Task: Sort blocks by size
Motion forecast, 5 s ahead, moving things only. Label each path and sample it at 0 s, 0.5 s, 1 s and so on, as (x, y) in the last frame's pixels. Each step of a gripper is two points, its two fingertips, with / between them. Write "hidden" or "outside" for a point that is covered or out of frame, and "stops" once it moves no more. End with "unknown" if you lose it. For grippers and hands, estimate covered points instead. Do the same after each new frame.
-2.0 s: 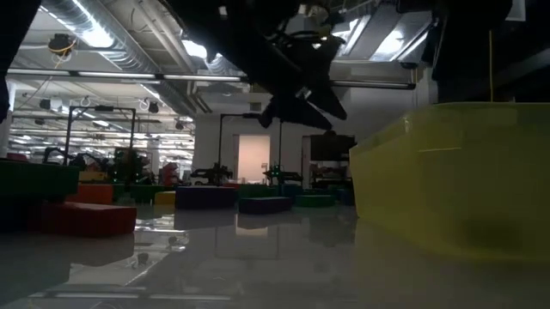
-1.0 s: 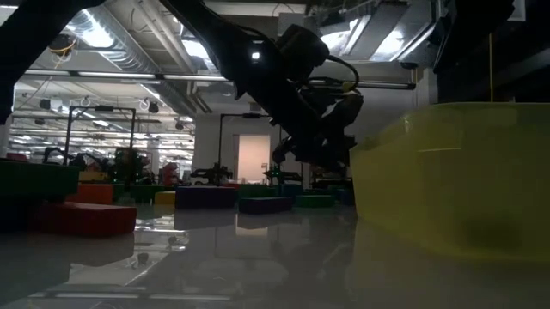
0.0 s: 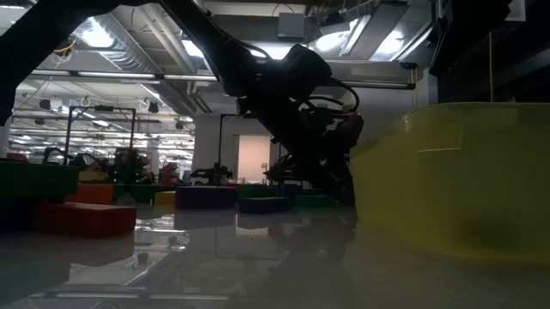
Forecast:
robot's left gripper: (340, 188)/(351, 184) (339, 187)/(350, 183) (337, 187)/(349, 183) (339, 194)/(350, 190) (333, 203)/(344, 202) (339, 202)/(342, 202) (385, 112)/(387, 108) (415, 99)/(419, 95) (394, 102)/(405, 88) (298, 159)/(304, 157) (282, 182)/(287, 183)

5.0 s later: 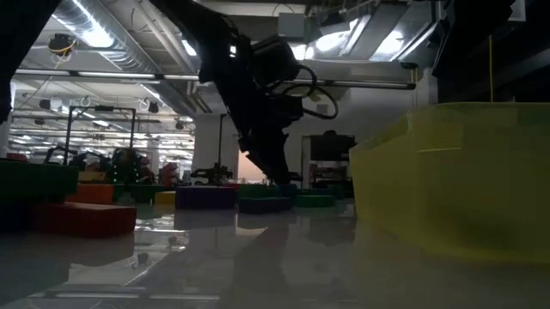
teal block: (291, 193) (291, 193) (354, 126) hidden hidden hidden hidden hidden hidden hidden hidden
flat purple block: (265, 205) (265, 205) (265, 205) (265, 205) (265, 205) (265, 205) (265, 205) (265, 205) (274, 188) (290, 158) (321, 131)
robot's left gripper: (282, 183)/(288, 184) (286, 194)/(290, 196) (336, 137)/(341, 131) (516, 21)/outside outside outside (314, 97)/(324, 85) (244, 177)/(257, 182) (258, 193)/(275, 195) (252, 213)/(260, 215) (319, 107)/(326, 100)

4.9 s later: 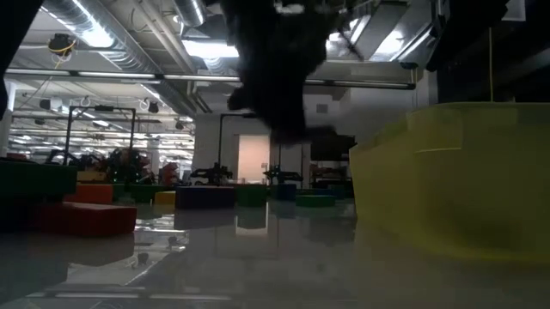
flat purple block: (302, 135) (394, 114) hidden hidden hidden hidden hidden hidden hidden hidden hidden
flat green block: (315, 201) (315, 201) (315, 201) (315, 201) (315, 201) (315, 201) (315, 201) (315, 201) (316, 199) (335, 174) (379, 118)
robot's left gripper: (294, 137)/(301, 132) (422, 72)/(437, 53) (392, 81)/(409, 57) (305, 53)/(312, 44) (232, 75)/(236, 65) (224, 102)/(226, 96) (230, 100)/(233, 95) (231, 99)/(234, 94) (231, 99)/(234, 94) (230, 100)/(233, 95) (217, 117)/(218, 117)
robot's right gripper: (434, 61)/(432, 64) (423, 61)/(422, 63) (409, 49)/(409, 52) (358, 29)/(355, 34) (324, 98)/(318, 102) (321, 168)/(315, 167) (320, 180)/(312, 177) (314, 192)/(306, 188) (319, 202)/(312, 199) (322, 160)/(315, 161) (376, 96)/(361, 104)

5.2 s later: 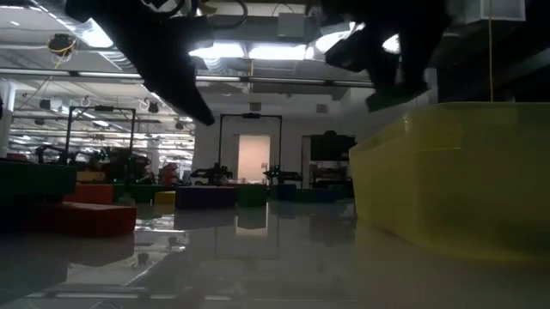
small blue block: (326, 196) (326, 196) (326, 196) (326, 196) (326, 196) (332, 182) (342, 159) (352, 136) (447, 53) hidden hidden
robot's right gripper: (412, 86)/(390, 96) (431, 86)/(406, 99) (392, 106)/(369, 112) (325, 131)/(318, 131) (328, 178)/(324, 177) (332, 197)/(326, 196) (346, 187)/(342, 188) (368, 118)/(363, 128) (522, 38)/(493, 64) outside outside

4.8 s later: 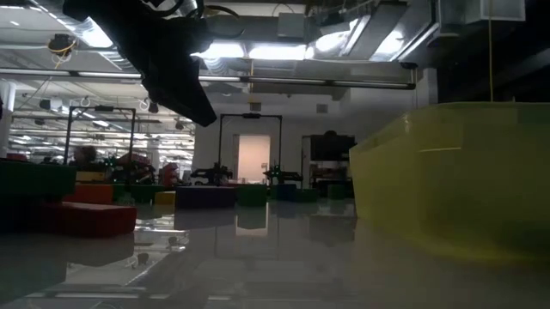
small dark teal block: (278, 192) (278, 192) (278, 192) (278, 192) (278, 192) (278, 192) (282, 187) (298, 154) (303, 100) hidden hidden
robot's right gripper: outside (513, 101)/(470, 102) (298, 138)/(302, 136) (273, 152)/(283, 154) (271, 176)/(281, 175) (274, 180)/(285, 178) (279, 187)/(285, 186) (302, 145)/(306, 145) (307, 77)/(307, 84) (504, 51)/(493, 60) outside

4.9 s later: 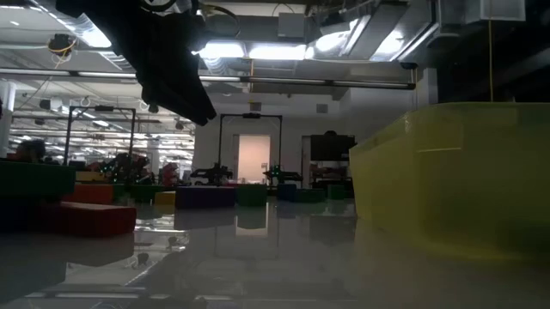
robot's left gripper: (207, 122)/(214, 117) (206, 123)/(214, 117) (208, 122)/(216, 118) (208, 131)/(218, 131) (225, 157)/(233, 158) (229, 182)/(236, 184) (233, 178)/(240, 179) (230, 181)/(237, 182) (232, 186)/(238, 187) (240, 187)/(243, 189) (252, 189)/(252, 192)
robot's right gripper: outside outside (529, 90)/(490, 102) (309, 96)/(315, 102) (312, 105)/(319, 111) stops

